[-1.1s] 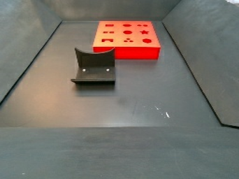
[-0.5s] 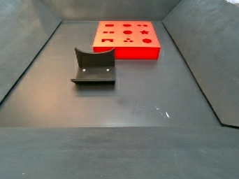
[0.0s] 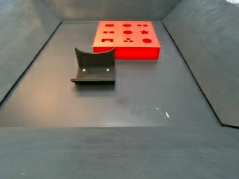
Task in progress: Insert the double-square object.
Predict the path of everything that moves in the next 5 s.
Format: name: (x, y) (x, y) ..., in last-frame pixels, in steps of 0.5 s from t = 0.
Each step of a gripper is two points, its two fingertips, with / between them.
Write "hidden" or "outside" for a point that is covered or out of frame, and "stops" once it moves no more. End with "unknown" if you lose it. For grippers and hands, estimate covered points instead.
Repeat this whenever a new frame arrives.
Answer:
red double-square peg: hidden (108, 2) (111, 5) (109, 10) (108, 11) (108, 12) (108, 14) (109, 16) stops
robot gripper: outside outside outside outside outside (100, 3)/(115, 3) (101, 4)/(115, 4) (101, 6)/(115, 6) (101, 8)/(116, 8) stops

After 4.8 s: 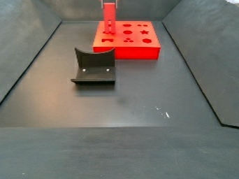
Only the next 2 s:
red double-square peg: (110, 18) (109, 18) (108, 19) (109, 27) (109, 31)
robot gripper: (102, 8)/(117, 8) (102, 8)/(116, 8) (101, 10)/(115, 10) (102, 18)/(115, 18) (103, 23)/(116, 22)

